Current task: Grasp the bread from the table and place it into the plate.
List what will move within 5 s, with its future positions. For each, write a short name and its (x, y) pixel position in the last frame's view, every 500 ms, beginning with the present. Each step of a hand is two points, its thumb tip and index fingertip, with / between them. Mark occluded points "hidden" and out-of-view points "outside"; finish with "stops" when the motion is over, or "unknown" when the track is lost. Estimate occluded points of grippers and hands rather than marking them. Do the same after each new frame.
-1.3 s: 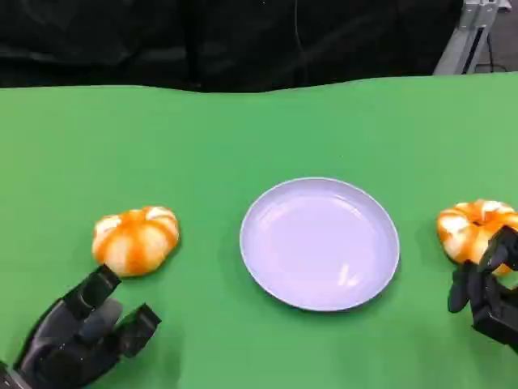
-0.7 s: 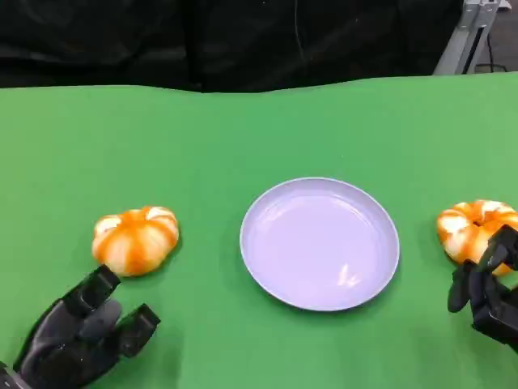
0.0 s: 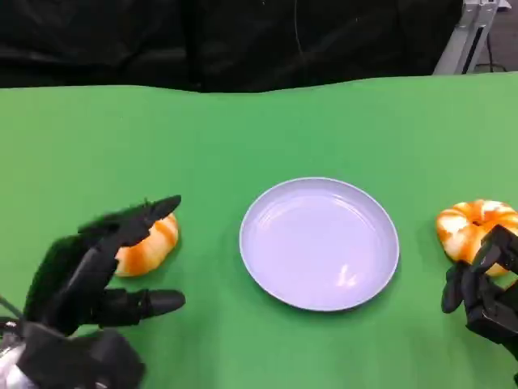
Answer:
orange and white bread roll: (136, 241) (136, 241) (136, 241) (136, 241) (136, 239) (136, 238) (139, 231) (162, 205) (222, 185) (280, 207) (306, 227)
left robot hand: (184, 300)/(180, 199) (176, 284)/(188, 185) (165, 284)/(181, 192) (154, 278)/(167, 198) (153, 273)/(168, 207) (155, 268)/(172, 215) (161, 260)/(177, 215) (187, 236)/(203, 199) (244, 217)/(263, 185) (305, 238)/(322, 212) (331, 258)/(350, 232)

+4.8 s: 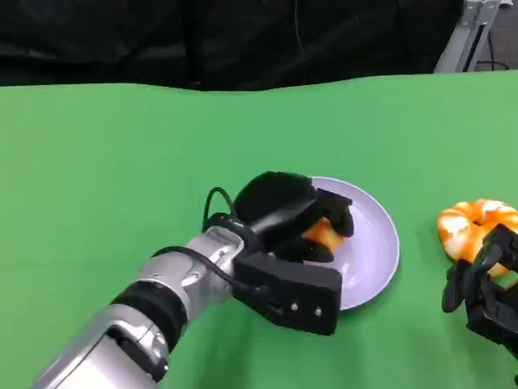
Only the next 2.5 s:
left robot hand: (333, 257)/(350, 233) (329, 260)/(350, 231) (324, 265)/(343, 204) (307, 265)/(325, 189) (241, 266)/(251, 226) (168, 323)/(154, 267)
right robot hand: (447, 310)/(475, 270) (445, 310)/(474, 269) (445, 310)/(474, 270) (445, 310)/(474, 270) (447, 309)/(477, 268) (455, 307)/(486, 267)

